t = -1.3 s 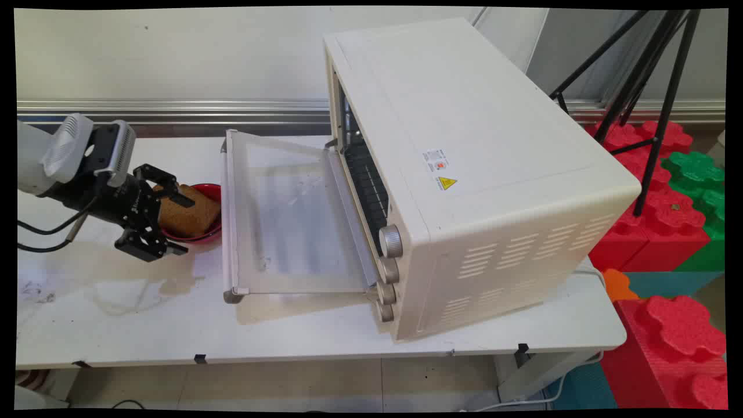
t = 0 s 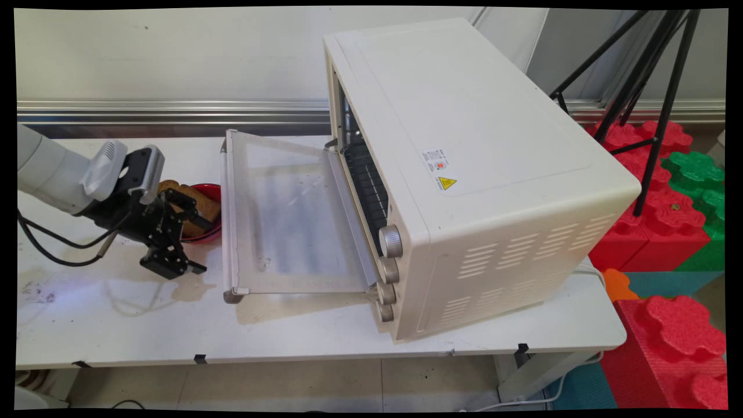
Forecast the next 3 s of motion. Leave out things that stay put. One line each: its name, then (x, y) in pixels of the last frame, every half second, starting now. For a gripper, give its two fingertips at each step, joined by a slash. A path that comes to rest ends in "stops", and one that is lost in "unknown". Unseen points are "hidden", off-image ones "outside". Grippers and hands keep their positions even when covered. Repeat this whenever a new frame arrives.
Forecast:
glass oven door: (290, 215) (290, 215) (290, 215) (290, 215) (291, 211) (294, 206) (302, 196)
robot gripper: (211, 226)/(206, 269) (214, 233)/(210, 276) (223, 246)/(222, 271) (234, 250)/(232, 257) (238, 241)/(237, 247) (246, 231)/(244, 237) (263, 214)/(262, 221)

